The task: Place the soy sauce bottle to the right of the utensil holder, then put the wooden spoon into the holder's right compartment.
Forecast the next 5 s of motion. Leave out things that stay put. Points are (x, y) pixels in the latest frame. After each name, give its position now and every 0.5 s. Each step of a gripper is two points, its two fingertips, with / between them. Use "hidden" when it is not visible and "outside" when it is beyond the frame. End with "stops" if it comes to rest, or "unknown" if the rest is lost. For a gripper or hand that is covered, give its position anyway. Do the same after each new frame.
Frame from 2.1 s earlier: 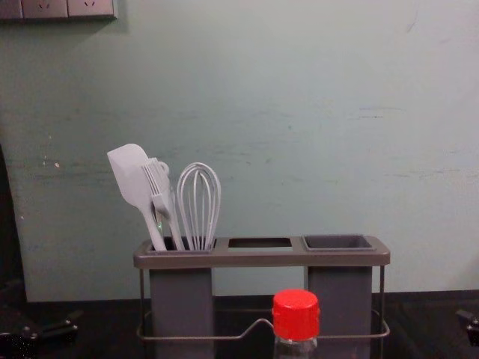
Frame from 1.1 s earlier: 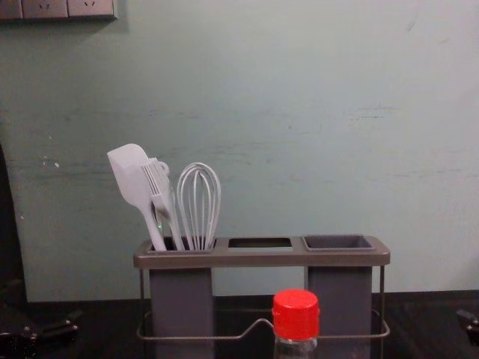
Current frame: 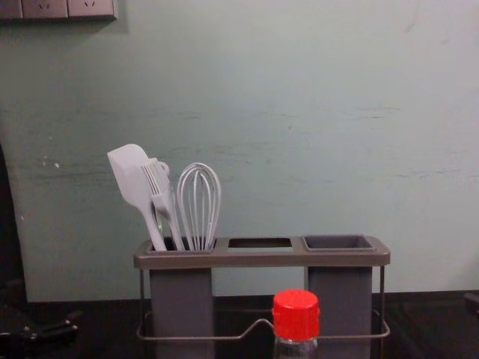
robot's right gripper: (471, 304)/outside outside outside outside outside outside outside outside outside outside outside/(418, 344)

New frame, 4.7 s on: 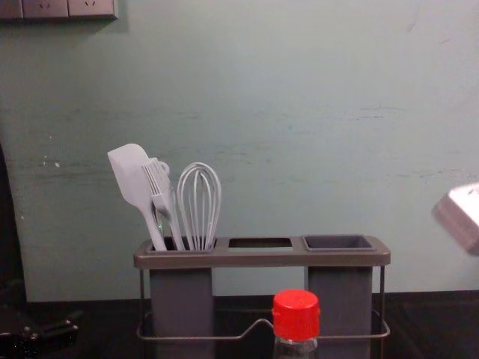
wooden spoon: hidden hidden (434, 298) (435, 263) (423, 202) (384, 147) (353, 134) (326, 131) (299, 127) (307, 159) (315, 190)
robot's right gripper: outside (374, 337)/(423, 306) (382, 288)/(433, 260) (380, 244)/(433, 218) (358, 152)/(411, 132) (318, 71)/(371, 56) (278, 39)/(328, 25) (254, 48)/(302, 35) (250, 71)/(296, 57) (254, 99)/(299, 85) (268, 135)/(313, 119)

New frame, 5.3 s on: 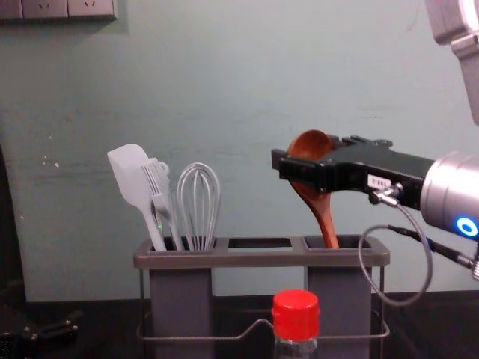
wooden spoon: (320, 209) (324, 220) (324, 230) (314, 239) stops
robot's right gripper: (277, 159)/(322, 143) (286, 182)/(331, 166) (284, 182)/(332, 165) (281, 184)/(335, 164) (280, 181)/(335, 160) (289, 143)/(346, 122) (322, 146)/(376, 122) (367, 249)/(413, 210) (362, 356)/(407, 292) outside/(371, 310) outside/(340, 304)

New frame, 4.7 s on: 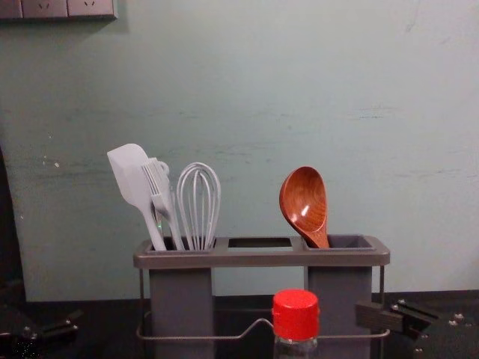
red-capped soy sauce bottle: (296, 325) (296, 325) (296, 325) (296, 325) (295, 325) (294, 325) (294, 325) (294, 325) (294, 325) (358, 310) (427, 315)
robot's right gripper: outside/(358, 315) (283, 357)/(326, 298) (249, 347)/(296, 294) (242, 347)/(291, 295) (253, 334)/(282, 303) (260, 328)/(279, 308) (260, 328)/(279, 308) (260, 328)/(279, 308) (260, 328)/(279, 308) (292, 287)/(309, 270) (416, 258)/(428, 243)

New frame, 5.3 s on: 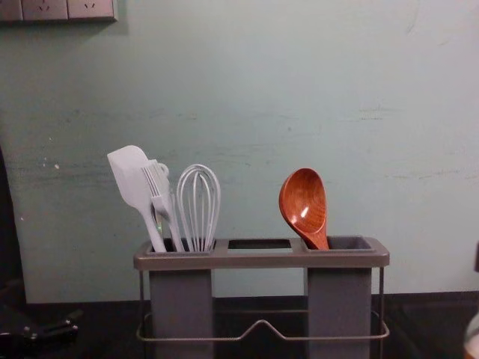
red-capped soy sauce bottle: (473, 337) hidden (461, 302) (446, 297) (433, 296) (427, 297) (425, 296) (423, 298) stops
robot's right gripper: outside outside (449, 237)/(465, 228) (423, 233)/(439, 226) (408, 237)/(425, 230) (405, 241)/(421, 234) (402, 235)/(419, 228) (401, 242)/(418, 235) (401, 244)/(417, 238) (393, 247)/(423, 235) (388, 250)/(431, 233)

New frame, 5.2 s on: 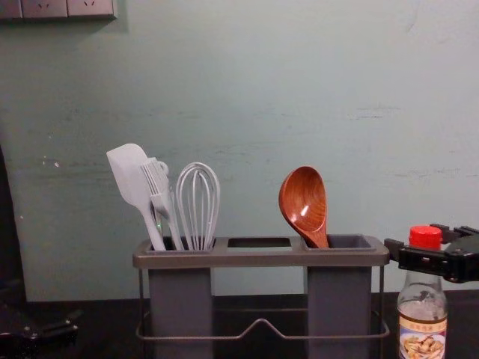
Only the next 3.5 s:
robot's right gripper: (388, 250)/(431, 233) (396, 235)/(440, 219) (423, 197)/(468, 183) (469, 215)/outside outside outside outside outside

